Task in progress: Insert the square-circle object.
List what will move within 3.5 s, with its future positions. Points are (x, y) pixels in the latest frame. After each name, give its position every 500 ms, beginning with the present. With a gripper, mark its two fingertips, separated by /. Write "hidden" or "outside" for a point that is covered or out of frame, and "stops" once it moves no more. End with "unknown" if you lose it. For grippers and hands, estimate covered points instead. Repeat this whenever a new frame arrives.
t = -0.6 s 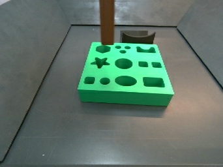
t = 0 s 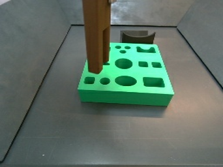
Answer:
brown square-circle peg: (97, 26) (95, 28) (92, 30) (92, 34) (96, 41) (99, 48) (97, 51) (94, 54)
robot gripper: (113, 2)/(99, 1) (109, 12)/(100, 9) (106, 21)/(101, 17) (104, 30)/(103, 25) (106, 36)/(105, 31) (108, 43)/(108, 38) (104, 46)/(104, 41) (101, 48)/(102, 43)

